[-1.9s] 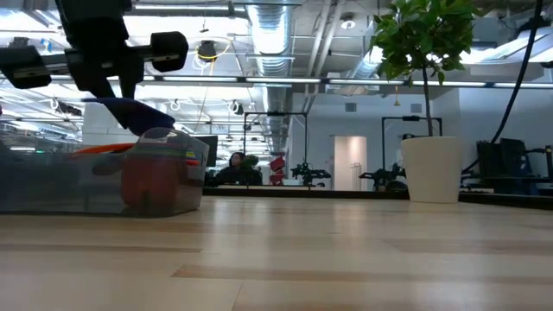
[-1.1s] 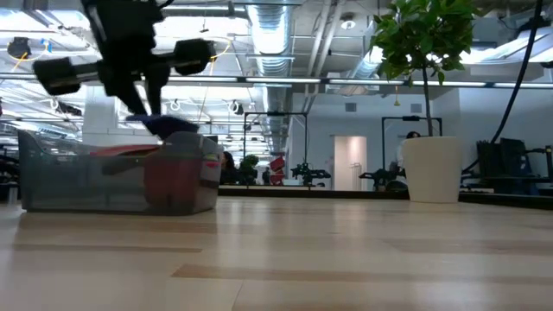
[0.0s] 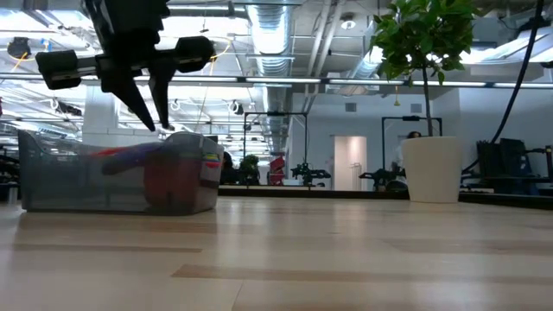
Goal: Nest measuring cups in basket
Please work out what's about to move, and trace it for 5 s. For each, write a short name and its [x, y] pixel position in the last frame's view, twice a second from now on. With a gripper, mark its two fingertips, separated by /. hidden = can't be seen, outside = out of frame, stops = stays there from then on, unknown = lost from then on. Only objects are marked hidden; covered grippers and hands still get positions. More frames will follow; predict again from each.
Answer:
robot's left gripper: [165, 128]/[155, 131] [168, 75]/[153, 73] [163, 68]/[160, 56] [181, 116]/[181, 111] [187, 116]/[187, 116] [188, 126]/[188, 126] [173, 144]/[173, 144] [140, 147]/[140, 147] [129, 143]/[129, 143] [93, 156]/[93, 156] [107, 160]/[107, 160]

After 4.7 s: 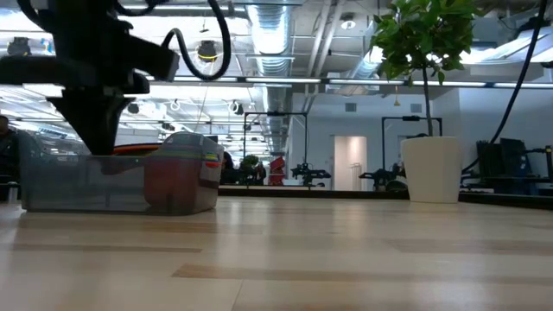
robot's left gripper: [104, 162]/[104, 162] [112, 156]/[112, 156] [83, 107]/[83, 107] outside outside outside outside outside [127, 47]/[127, 47] [139, 68]/[139, 68] [146, 78]/[146, 78]
robot's right gripper: outside outside outside outside outside outside outside outside outside/[444, 32] [482, 22]/[445, 50] [469, 42]/[441, 66]

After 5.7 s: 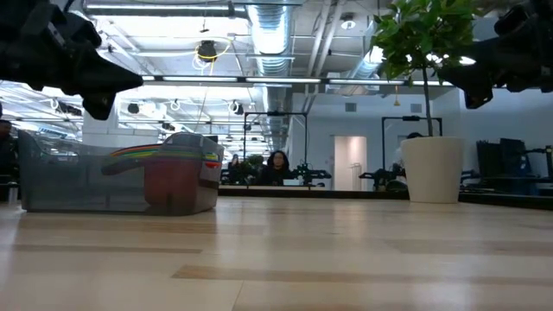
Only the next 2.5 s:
robot's left gripper: [140, 82]/[140, 82] [131, 76]/[131, 76] stops

